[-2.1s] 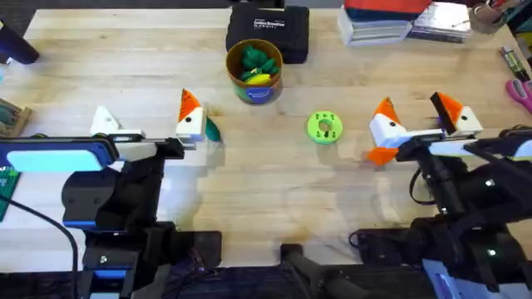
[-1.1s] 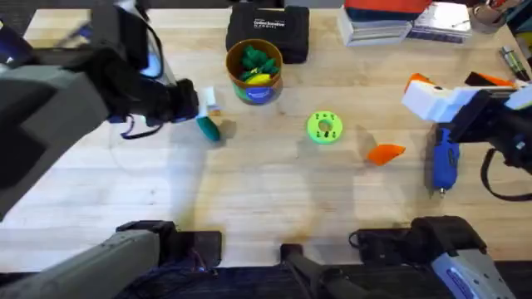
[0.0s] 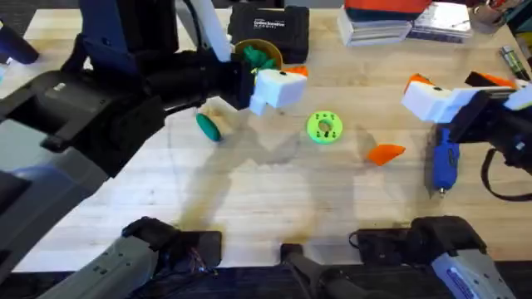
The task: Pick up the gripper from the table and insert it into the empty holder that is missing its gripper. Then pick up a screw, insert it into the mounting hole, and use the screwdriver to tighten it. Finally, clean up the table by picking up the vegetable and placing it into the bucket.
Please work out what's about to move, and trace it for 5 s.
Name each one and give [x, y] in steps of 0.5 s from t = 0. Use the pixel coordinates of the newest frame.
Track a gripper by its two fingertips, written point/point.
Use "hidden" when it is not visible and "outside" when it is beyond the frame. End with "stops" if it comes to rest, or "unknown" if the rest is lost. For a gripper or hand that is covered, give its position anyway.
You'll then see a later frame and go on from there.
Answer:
orange gripper finger piece: [385, 154] [385, 154] [385, 154] [385, 154] [385, 154] [385, 154] [385, 154] [385, 154] [385, 154] [386, 141] [355, 132]
left gripper: [239, 33]/[307, 68] [216, 59]/[291, 107] [211, 107]/[279, 147] [213, 109]/[280, 149] [217, 112]/[282, 153] [221, 115]/[285, 157] stops
right gripper: [416, 74]/[471, 74] [416, 74]/[471, 74] [416, 74]/[471, 74] [414, 76]/[468, 75] [404, 84]/[456, 79] [395, 104]/[443, 90] [389, 156]/[425, 121] [385, 157]/[403, 133] [388, 156]/[396, 143] [392, 143]/[396, 135] [361, 133]/[366, 128]

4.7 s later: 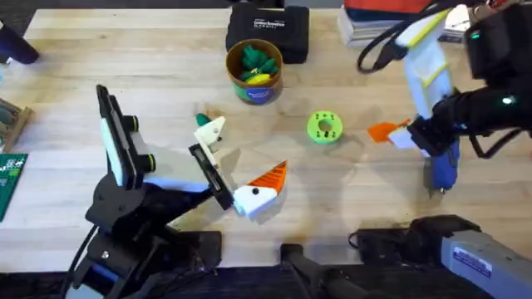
orange gripper finger piece: [387, 132] [334, 131] [281, 131] [239, 130] [239, 130] [237, 130] [229, 128] [226, 128] [223, 127] [229, 130] [228, 129]
left gripper: [224, 117]/[287, 160] [223, 117]/[286, 159] [222, 116]/[284, 159] [221, 115]/[283, 157] [221, 116]/[284, 156] [221, 116]/[284, 156] [214, 113]/[278, 149] [214, 113]/[279, 148] [210, 112]/[276, 145] [219, 116]/[282, 154] [219, 116]/[281, 153]
right gripper: [393, 135]/[398, 126] [339, 132]/[344, 129] [285, 129]/[290, 132] [241, 127]/[247, 134] [240, 127]/[246, 134] [237, 126]/[243, 133] [230, 122]/[237, 130] [223, 122]/[230, 130] [219, 122]/[224, 130] [223, 123]/[230, 132] [219, 124]/[225, 132]

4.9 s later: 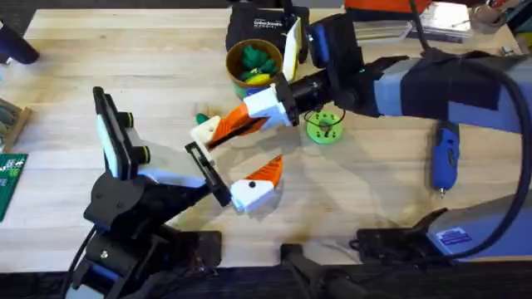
orange gripper finger piece: [229, 130] [224, 128] [228, 130] [238, 137] [244, 141] stops
left gripper: [219, 116]/[282, 154] [216, 115]/[278, 150] [233, 119]/[282, 157] [263, 132]/[290, 174] [270, 140]/[294, 183] stops
right gripper: [219, 125]/[226, 133] [215, 122]/[223, 130] [215, 121]/[226, 132] [216, 118]/[232, 132] [240, 118]/[257, 125] [300, 124]/[314, 118] [309, 135]/[322, 122] [298, 146]/[318, 116] [302, 150]/[323, 111] [309, 158]/[320, 129] [313, 150]/[323, 129]

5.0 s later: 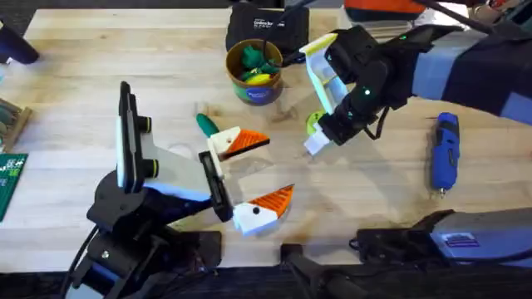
small black screw: hidden hidden hidden hidden hidden [334, 131] [330, 103] [288, 103] [246, 114] [234, 130] [229, 136]
right gripper: [313, 150]/[323, 129] [316, 142]/[324, 128] [320, 138]/[326, 129] [324, 135]/[328, 130] [330, 135]/[333, 132] [332, 131]/[335, 129] [329, 101]/[332, 99] [287, 100]/[290, 98] [245, 110]/[249, 109] [233, 126]/[237, 125] [228, 133]/[232, 132]

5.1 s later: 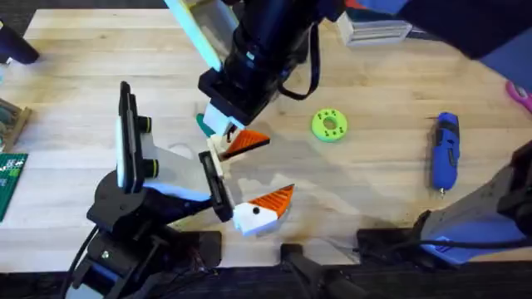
orange gripper finger piece: [244, 141] [244, 141] [244, 141] [244, 141] [244, 141] [244, 141] [244, 141] [244, 141] [244, 141] [251, 154] [256, 162]
small black screw: [229, 137] [229, 136] [229, 137] [229, 138] [229, 138] [229, 139] [229, 140] [229, 140] [229, 140] [234, 153] [237, 162]
left gripper: [270, 140]/[294, 184] [270, 140]/[294, 184] [270, 140]/[294, 184] [270, 140]/[294, 184] [270, 140]/[294, 184] [270, 141]/[294, 184] [270, 141]/[294, 184] [270, 140]/[294, 184] [270, 140]/[294, 184] [277, 152]/[287, 170] [281, 159]/[282, 161]
right gripper: [227, 134]/[231, 133] [228, 133]/[232, 132] [228, 134]/[232, 133] [227, 136]/[231, 135] [227, 137]/[231, 136] [227, 138]/[231, 137] [225, 142]/[232, 136] [221, 149]/[236, 127] [288, 143]/[311, 120] [339, 169]/[355, 133] [363, 173]/[382, 141]

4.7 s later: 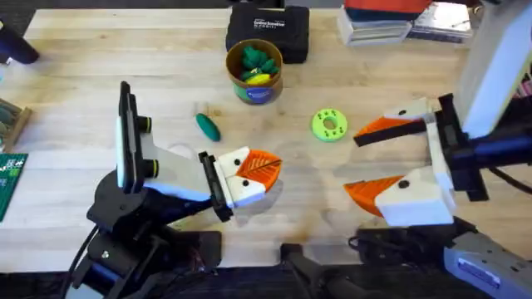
blue electric screwdriver: hidden hidden hidden [446, 153] [446, 153] [445, 152] [449, 146] [466, 116] [456, 70] [373, 65] [289, 60]
right gripper: [344, 185]/[354, 140] [376, 165]/[401, 141] [407, 145]/[448, 142] [430, 130]/[481, 143] [420, 136]/[462, 147] [422, 138]/[460, 147] [435, 134]/[463, 142] [456, 101]/[483, 113] [447, 55]/[470, 67] [358, 52]/[378, 51] [269, 49]/[286, 35]

